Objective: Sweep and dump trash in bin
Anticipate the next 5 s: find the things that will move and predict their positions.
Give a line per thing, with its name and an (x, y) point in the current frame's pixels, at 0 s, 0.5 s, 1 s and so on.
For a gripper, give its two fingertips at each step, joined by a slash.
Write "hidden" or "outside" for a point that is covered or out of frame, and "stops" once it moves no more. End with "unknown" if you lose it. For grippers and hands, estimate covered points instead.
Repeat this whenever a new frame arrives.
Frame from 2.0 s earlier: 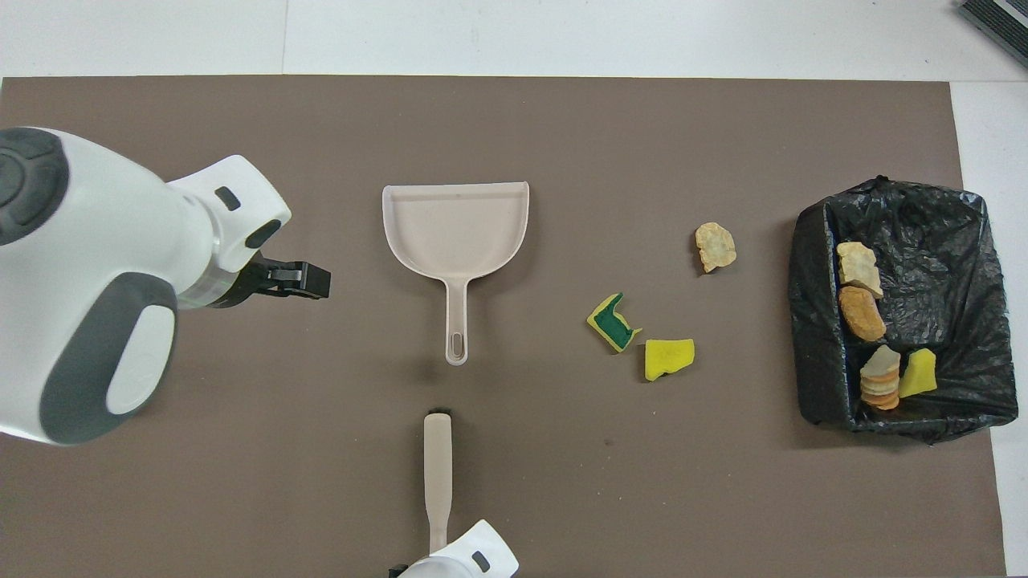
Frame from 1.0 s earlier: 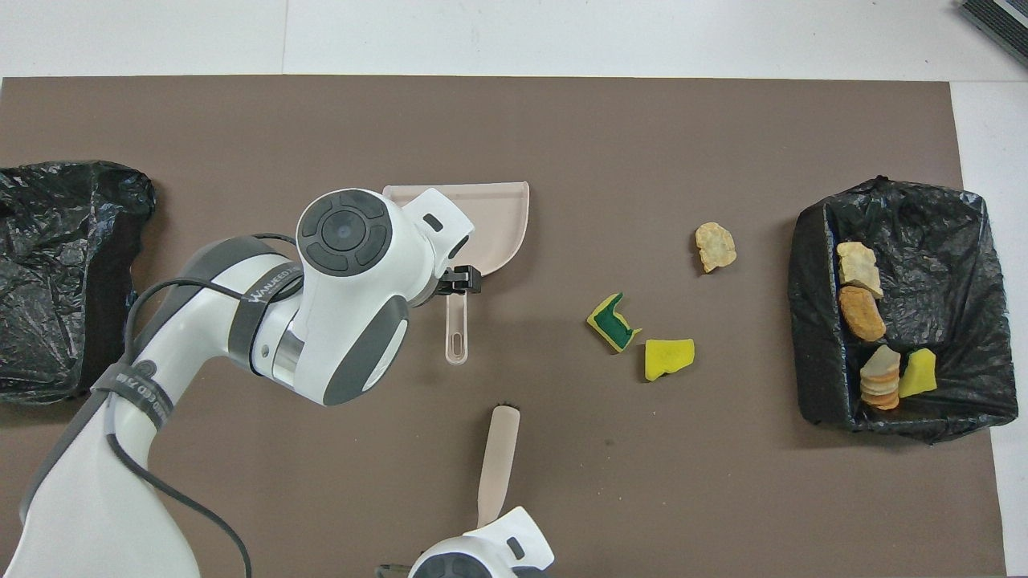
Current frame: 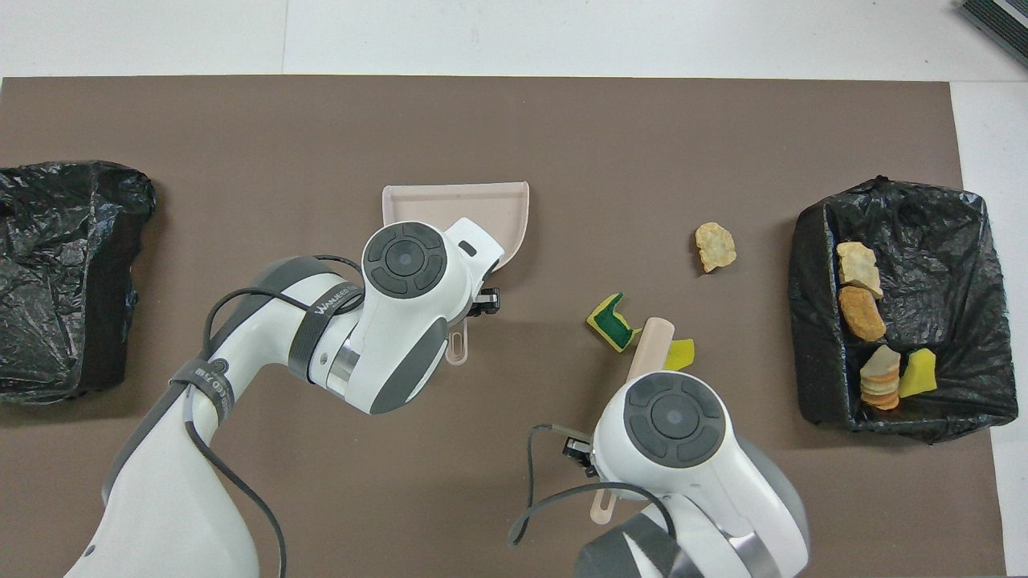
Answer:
beige dustpan: (456, 249) (448, 241) (422, 222) (381, 218) (351, 242) (352, 278) (356, 295) (361, 295) (377, 302) (385, 303) (385, 303)
beige hand brush: (633, 414) (707, 354) (753, 305) (726, 299) (666, 313) (750, 278) (772, 281) (738, 304) (674, 325) (670, 321) (707, 339)
golden pastry piece: (715, 246) (715, 246) (720, 243) (714, 243) (722, 241) (708, 245) (710, 245) (687, 258) (619, 283) (609, 287) (606, 289)
robot's left gripper: (475, 307)/(430, 310) (460, 307)/(440, 308) (398, 285)/(378, 279) (323, 278)/(306, 263) (267, 287)/(256, 268) (271, 312)/(264, 292) (277, 324)/(271, 304) (283, 321)/(278, 301) (301, 324)/(297, 304) (309, 323)/(306, 303) (309, 324)/(306, 303)
robot's right gripper: (619, 477)/(600, 470) (719, 412)/(699, 410) (767, 348)/(749, 350) (763, 334)/(746, 339) (697, 360)/(680, 367) (789, 325)/(770, 330) (802, 322)/(785, 329) (763, 347)/(746, 352) (701, 369)/(685, 376) (696, 370)/(680, 377) (723, 391)/(704, 392)

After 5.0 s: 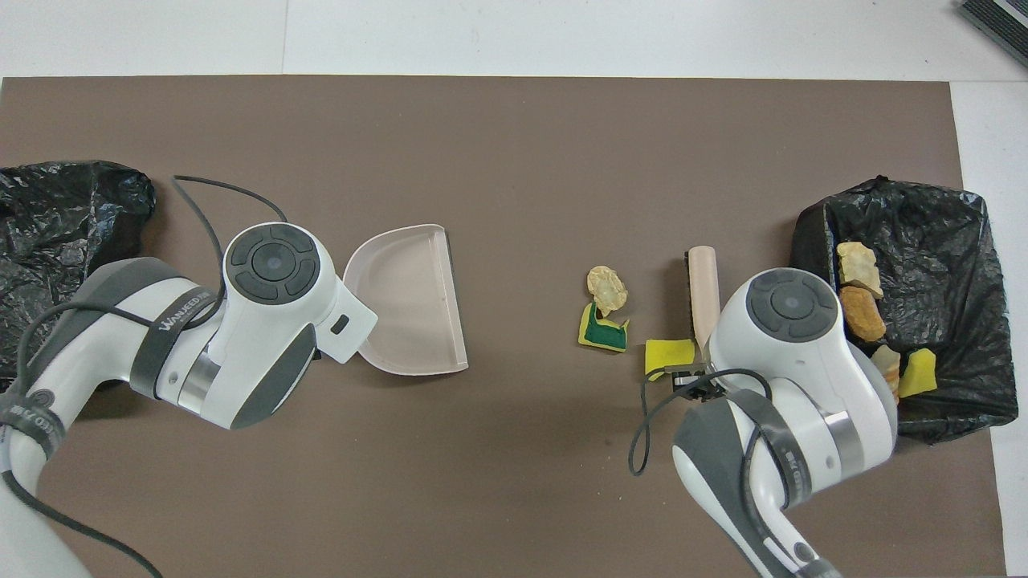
beige dustpan: (385, 303) (385, 303) (385, 303) (384, 303) (381, 303) (381, 303) (378, 303) (373, 302) (368, 300) stops
beige hand brush: (708, 340) (710, 386) (678, 382) (622, 364) (538, 373) (470, 385) (484, 374) (581, 352) (568, 344) (470, 376) (452, 385)
green and yellow sponge piece: (602, 329) (602, 329) (590, 330) (560, 331) (499, 335) (429, 342) (406, 340) (400, 340) (398, 339) (384, 336) (378, 333)
yellow sponge piece: (668, 358) (672, 360) (641, 360) (594, 360) (514, 378) (462, 408) hidden (458, 417) stops
golden pastry piece: (606, 289) (612, 286) (606, 284) (590, 281) (534, 272) (524, 276) (524, 278) (524, 278) (514, 278) (369, 295) (369, 286)
robot's left gripper: (309, 324)/(306, 303) (309, 321)/(307, 301) (309, 321)/(307, 300) (309, 319)/(307, 299) (306, 319)/(304, 299) (306, 319)/(304, 299) (304, 319)/(302, 298) (296, 317)/(293, 297) stops
robot's right gripper: (723, 394)/(705, 394) (724, 450)/(706, 449) (699, 431)/(681, 429) (635, 412)/(617, 411) (543, 424)/(525, 422) (481, 450)/(462, 450) (464, 439)/(445, 437) (601, 412)/(581, 413) (588, 393)/(571, 397) (493, 430)/(476, 436) (482, 440)/(464, 446)

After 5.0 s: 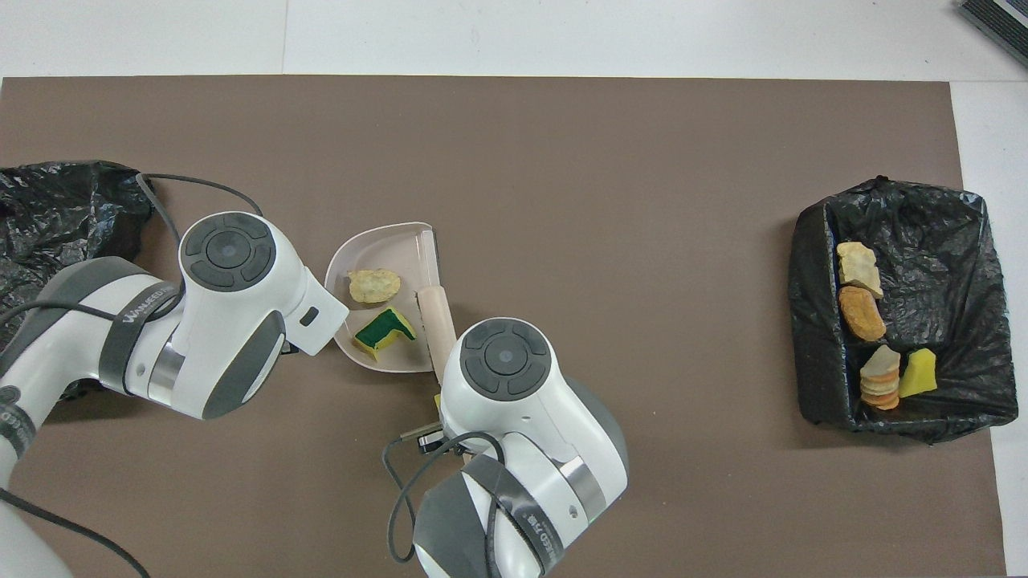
beige dustpan: (366, 300) (307, 305) (301, 331) (310, 343) (334, 336) (360, 328) (371, 327) (376, 326) (373, 318) (353, 307) (295, 287)
beige hand brush: (453, 377) (448, 457) (470, 467) (496, 425) (546, 369) (600, 353) (542, 376) (465, 402) (503, 384) (552, 393) (511, 448)
green and yellow sponge piece: (384, 332) (320, 336) (313, 362) (325, 375) (351, 367) (378, 358) (388, 357) (381, 349) (381, 341) (356, 330) (295, 308)
yellow sponge piece: (458, 417) (456, 414) (472, 399) (507, 353) (527, 324) (524, 324) (497, 336) (420, 357) (421, 350) (395, 345) (334, 328)
golden pastry piece: (374, 286) (317, 286) (311, 310) (319, 323) (337, 317) (360, 311) (372, 309) (377, 305) (381, 297) (361, 286) (305, 263)
robot's left gripper: (291, 318)/(289, 298) (223, 311)/(224, 290) (207, 333)/(209, 312) (223, 361)/(222, 340) (257, 358)/(253, 338) (287, 359)/(281, 340) (298, 359)/(293, 340) (304, 356)/(299, 337) (299, 338)/(297, 318) (273, 316)/(274, 296) (206, 285)/(208, 265)
robot's right gripper: (477, 438)/(459, 443) (484, 528)/(465, 537) (484, 560)/(466, 568) (520, 471)/(502, 474) (547, 429)/(529, 431) (627, 406)/(609, 408) (566, 423)/(550, 428) (480, 458)/(463, 463) (516, 437)/(499, 440) (574, 458)/(555, 460) (530, 518)/(511, 520)

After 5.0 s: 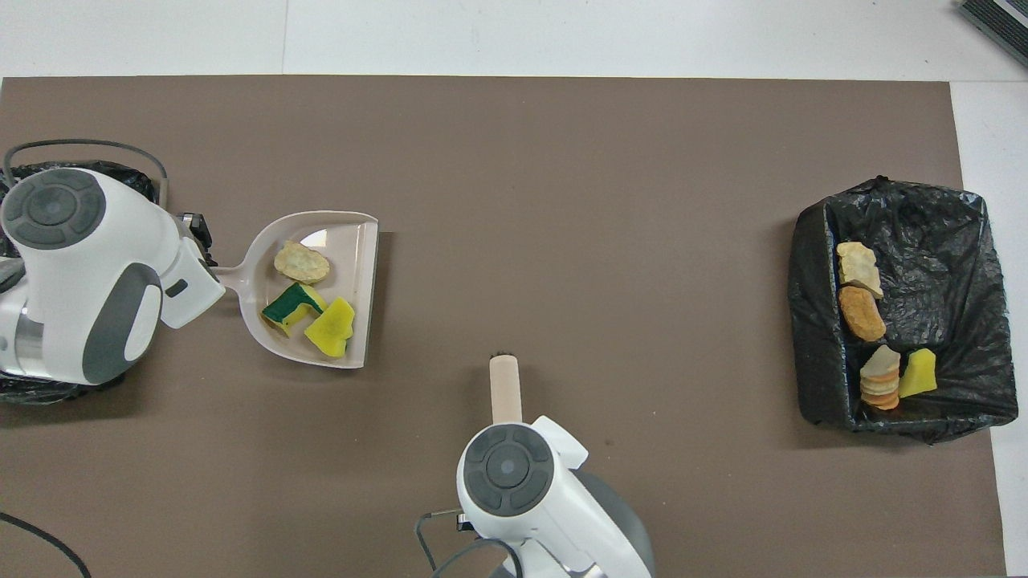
beige dustpan: (292, 286) (193, 257) (54, 247) (0, 244) (0, 262) hidden hidden hidden hidden hidden hidden
beige hand brush: (509, 451) (501, 470) stops
green and yellow sponge piece: (292, 307) (195, 281) (59, 278) (0, 271) hidden hidden hidden hidden hidden hidden (3, 255)
yellow sponge piece: (331, 328) (237, 305) (105, 297) (24, 287) hidden hidden hidden hidden hidden (0, 284) (0, 307)
golden pastry piece: (302, 262) (206, 233) (65, 225) (0, 220) hidden hidden (50, 236) (74, 252) stops
robot's left gripper: (202, 284)/(204, 264) (82, 254)/(85, 231) outside outside outside outside outside outside outside outside outside
robot's right gripper: (527, 521)/(508, 522) (516, 531)/(498, 533) (536, 492)/(472, 494) (599, 386)/(528, 398) (728, 281)/(657, 302) (841, 235)/(762, 255) (949, 227)/(867, 248) (974, 258)/(890, 267) (996, 285)/(905, 289) (996, 288)/(905, 291) (987, 293)/(897, 286)

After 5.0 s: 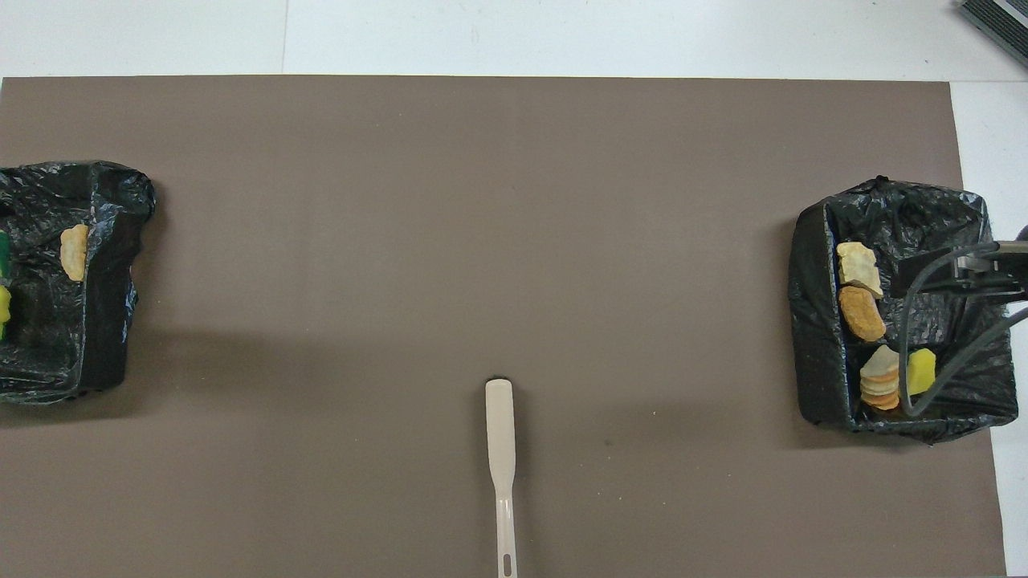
beige dustpan: hidden hidden (0, 228) (72, 209) (182, 207) (322, 216) (416, 217) (461, 214) (480, 210) (483, 204) (483, 202)
green and yellow sponge piece: (0, 257) (27, 238) (27, 238) (27, 238) hidden (27, 238) stops
robot's left gripper: outside outside outside outside (81, 221)/(78, 196) (249, 249)/(241, 227) (365, 283)/(349, 269) (434, 285)/(415, 280) (488, 274)/(468, 273) (495, 263)/(476, 264) (504, 252)/(466, 255)

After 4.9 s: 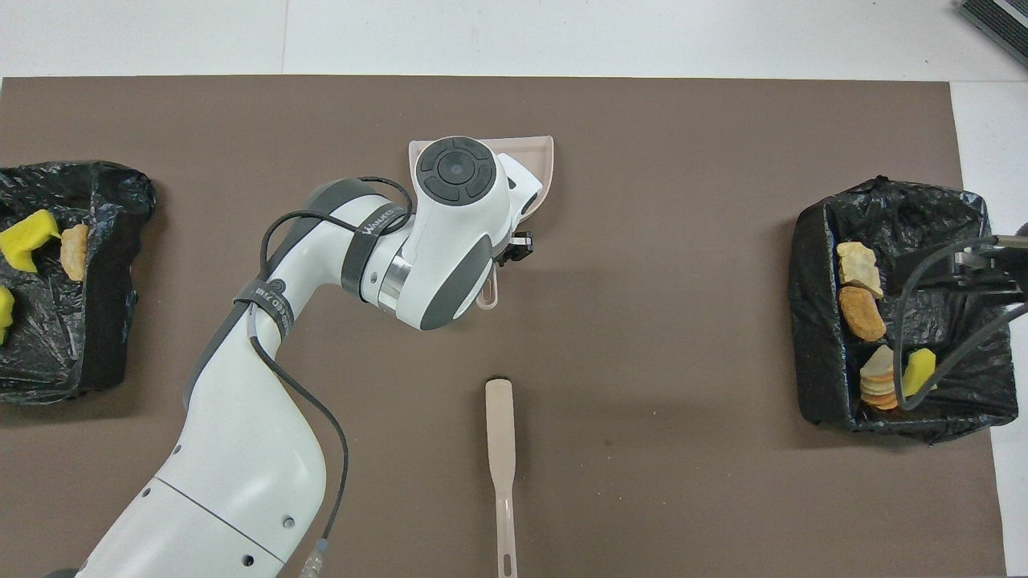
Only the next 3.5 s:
robot's left gripper: (499, 258)/(472, 260) (477, 215)/(413, 225) (328, 202)/(250, 212) (188, 279)/(93, 288) (141, 322)/(45, 337) (116, 281)/(22, 288) (94, 267)/outside (87, 269)/outside

